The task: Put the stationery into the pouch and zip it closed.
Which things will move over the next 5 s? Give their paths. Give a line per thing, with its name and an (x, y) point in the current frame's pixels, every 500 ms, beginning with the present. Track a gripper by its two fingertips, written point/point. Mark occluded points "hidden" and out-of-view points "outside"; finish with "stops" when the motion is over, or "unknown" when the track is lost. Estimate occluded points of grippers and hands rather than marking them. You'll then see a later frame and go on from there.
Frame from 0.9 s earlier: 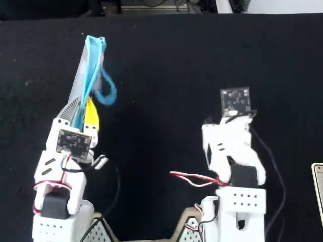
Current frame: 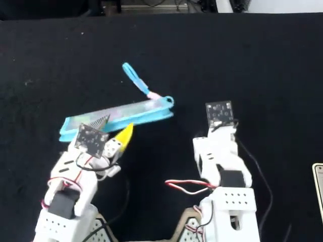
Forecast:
clear pouch with blue trim: (117, 119) (123, 141) (123, 141) (123, 141) (128, 138) (137, 133) stops
left gripper: (110, 114)/(133, 123) (93, 117)/(119, 125) (75, 144)/(91, 146) (59, 164)/(67, 162) (67, 166)/(73, 165) (80, 163)/(85, 164) (64, 166)/(69, 165) stops
right gripper: (211, 144)/(218, 143) (211, 144)/(218, 143) (211, 152)/(218, 151) (212, 160)/(218, 160) (213, 165)/(219, 165) stops

